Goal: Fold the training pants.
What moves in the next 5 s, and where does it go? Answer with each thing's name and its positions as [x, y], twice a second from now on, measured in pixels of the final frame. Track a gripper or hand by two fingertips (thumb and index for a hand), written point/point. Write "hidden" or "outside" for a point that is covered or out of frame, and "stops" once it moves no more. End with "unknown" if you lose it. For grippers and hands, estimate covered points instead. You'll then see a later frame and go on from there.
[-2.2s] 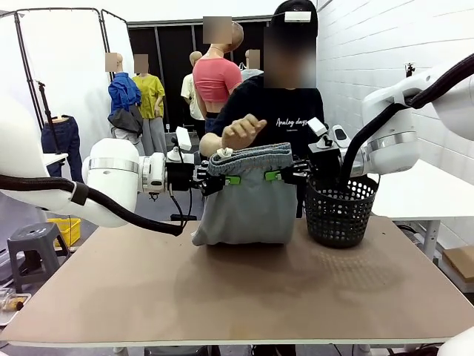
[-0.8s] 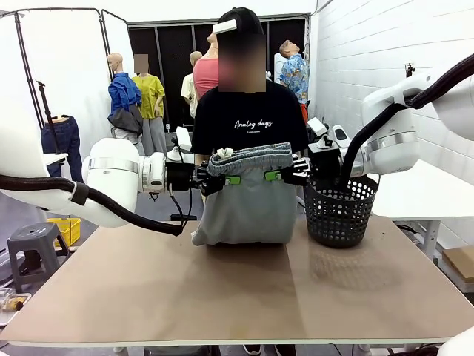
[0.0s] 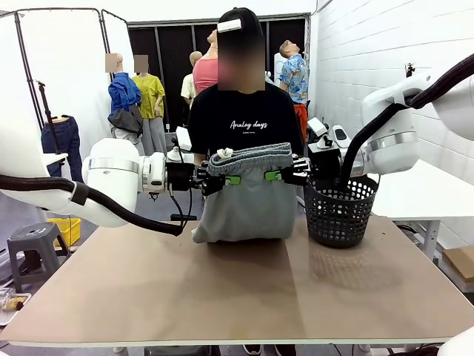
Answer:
hand on the left: outside outside [221, 139]/[223, 153] [222, 140]/[223, 152] [224, 141]/[223, 152] [225, 142]/[223, 151] [223, 145]/[224, 154] [221, 148]/[224, 156] [225, 147]/[225, 154] [227, 135]/[228, 141] [225, 126]/[228, 133]
hand on the right: outside outside [270, 139]/[273, 152] [269, 140]/[273, 151] [269, 141]/[273, 151] [269, 142]/[273, 150] [264, 142]/[269, 150] [260, 142]/[266, 150] [262, 143]/[267, 149] [270, 137]/[269, 142] [275, 130]/[272, 136]

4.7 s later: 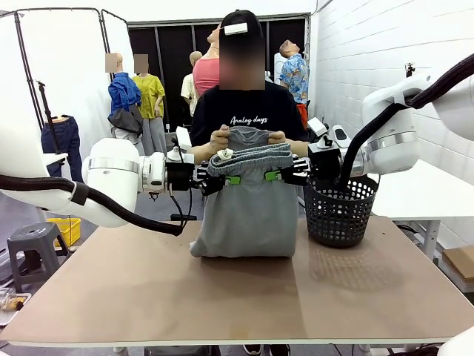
hand on the left: [227, 128]/[229, 133] [223, 126]/[228, 133] [220, 124]/[227, 133] [216, 136]/[218, 147] [216, 141]/[220, 152] [216, 142]/[221, 153] [247, 133]/[244, 144] [261, 134]/[257, 145] [259, 141]/[257, 153] [257, 149]/[258, 161] [256, 150]/[258, 162]
hand on the right: [273, 133]/[270, 136] [277, 128]/[273, 135] [280, 122]/[277, 133] [279, 133]/[276, 142] [281, 145]/[283, 155] [267, 152]/[264, 176] [261, 150]/[258, 169] [278, 143]/[276, 153] [309, 134]/[310, 136] [340, 126]/[344, 118] outside

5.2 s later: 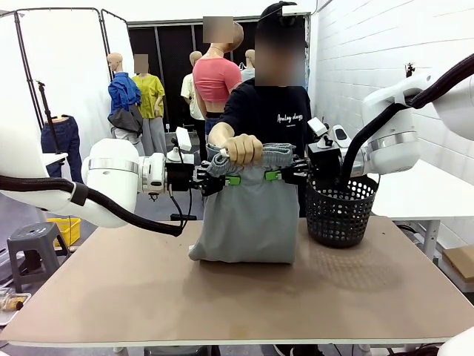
robot's left gripper: [240, 180]/[240, 179] [240, 180]/[240, 179] [239, 184]/[238, 180] [236, 187]/[234, 174] [231, 190]/[230, 172] [225, 192]/[222, 174] [218, 192]/[212, 175] [215, 186]/[204, 169] [221, 187]/[213, 170] [224, 189]/[217, 172] [229, 189]/[221, 175]
robot's right gripper: [265, 176]/[265, 176] [265, 176]/[265, 176] [264, 176]/[266, 182] [267, 171]/[271, 183] [268, 169]/[273, 183] [274, 169]/[276, 182] [281, 170]/[280, 182] [281, 172]/[280, 183] [279, 174]/[279, 183] [275, 177]/[276, 186] [267, 180]/[270, 192]

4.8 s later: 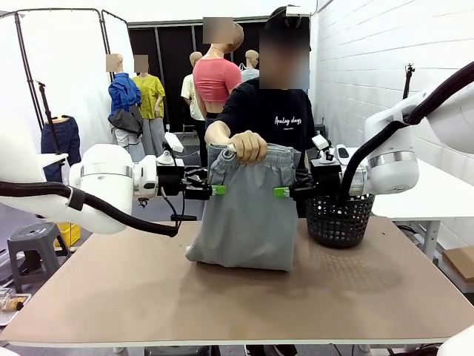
hand on the left: [259, 148]/[261, 159] [256, 148]/[258, 159] [256, 148]/[258, 159] [257, 148]/[258, 159] [258, 150]/[260, 163] [263, 150]/[265, 163] [277, 149]/[281, 160] [290, 148]/[296, 156] [301, 147]/[308, 154] outside outside
robot's left gripper: [226, 189]/[218, 174] [234, 190]/[227, 176] [242, 188]/[237, 175] [243, 187]/[240, 179] [242, 185]/[241, 183] [244, 188]/[244, 187] stops
robot's right gripper: [270, 180]/[272, 192] [263, 179]/[265, 191] [258, 179]/[260, 190] [253, 183]/[255, 187] [254, 190]/[255, 191] stops

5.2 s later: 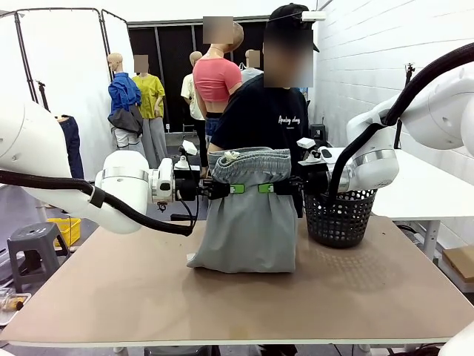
gray training pants: [247, 211] [247, 211] [247, 211] [247, 211] [247, 210] [246, 196] [246, 178] [246, 169] [246, 170] [246, 168] [245, 162]
black perforated basket: [340, 208] [340, 208] [340, 208] [343, 175] [354, 158] [366, 158] [377, 161] stops
hand on the left: outside outside outside outside outside outside [378, 144]/[395, 155] [361, 172]/[364, 180] [348, 193]/[345, 200] [351, 201]/[347, 207] [345, 212]/[341, 219]
hand on the right: outside outside outside outside [341, 134]/[348, 139] [348, 136]/[353, 142] [355, 138]/[359, 146] [343, 148]/[341, 154] outside outside outside
robot's left gripper: [244, 189]/[244, 188] [244, 189]/[244, 188] [244, 189]/[244, 188] [244, 189]/[244, 188] [243, 187]/[243, 186] [243, 167]/[242, 166] [243, 136]/[243, 136] [244, 124]/[243, 123] [244, 125]/[243, 125] [244, 123]/[243, 123] [244, 111]/[243, 111]
robot's right gripper: [257, 188]/[258, 189] [257, 188]/[258, 189] [257, 188]/[258, 189] [257, 188]/[258, 189] [257, 187]/[258, 188] [256, 168]/[256, 168] [255, 138]/[255, 138] [255, 126]/[255, 126] [255, 127]/[255, 127] [255, 125]/[256, 126] [255, 114]/[255, 115]

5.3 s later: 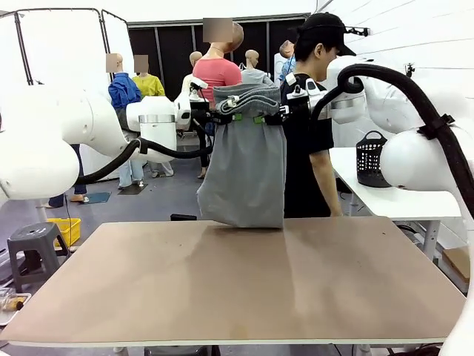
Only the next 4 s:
gray training pants: [245, 158] [244, 175] [244, 188] [245, 195] [245, 198] [245, 213] [244, 230] [243, 237] [243, 239]
hand on the left: [341, 220]/[338, 226] [348, 211]/[344, 218] [348, 204]/[344, 210] [350, 199]/[345, 205] [350, 199]/[346, 205] [350, 200]/[346, 205] outside outside outside
robot's left gripper: [243, 116]/[242, 116] [244, 132]/[244, 132] [240, 156]/[240, 156] [240, 173]/[240, 173] [241, 175]/[240, 175] [240, 199]/[240, 200] [239, 218]/[239, 219] [236, 222]/[236, 224] [237, 223]/[237, 224]
robot's right gripper: [254, 120]/[254, 121] [251, 139]/[251, 140] [254, 160]/[254, 160] [254, 176]/[254, 176] [254, 178]/[254, 177] [254, 201]/[254, 200] [254, 219]/[254, 218] [252, 222]/[252, 220] [251, 224]/[250, 222]

